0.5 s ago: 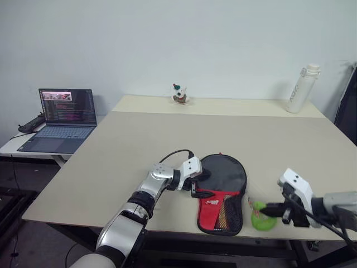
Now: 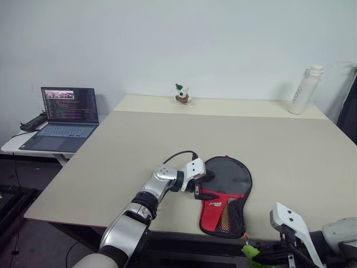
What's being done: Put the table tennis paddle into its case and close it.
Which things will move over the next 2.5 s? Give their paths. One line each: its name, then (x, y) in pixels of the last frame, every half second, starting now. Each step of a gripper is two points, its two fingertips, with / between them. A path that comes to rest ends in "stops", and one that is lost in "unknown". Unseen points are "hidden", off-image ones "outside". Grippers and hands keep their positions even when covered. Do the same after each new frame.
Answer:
green plush zipper charm: (256, 257) (249, 265) (243, 255) (241, 253) (239, 248) (237, 245)
left gripper: (219, 197)/(215, 175) (221, 198)/(218, 176) (223, 198)/(218, 176) (209, 192)/(203, 171) (193, 186)/(184, 165) (184, 179)/(173, 159)
right gripper: (252, 259)/(257, 250) (252, 267)/(257, 264) (244, 267)/(252, 258) (247, 232)/(256, 221) (255, 186)/(264, 176) (262, 159)/(271, 149)

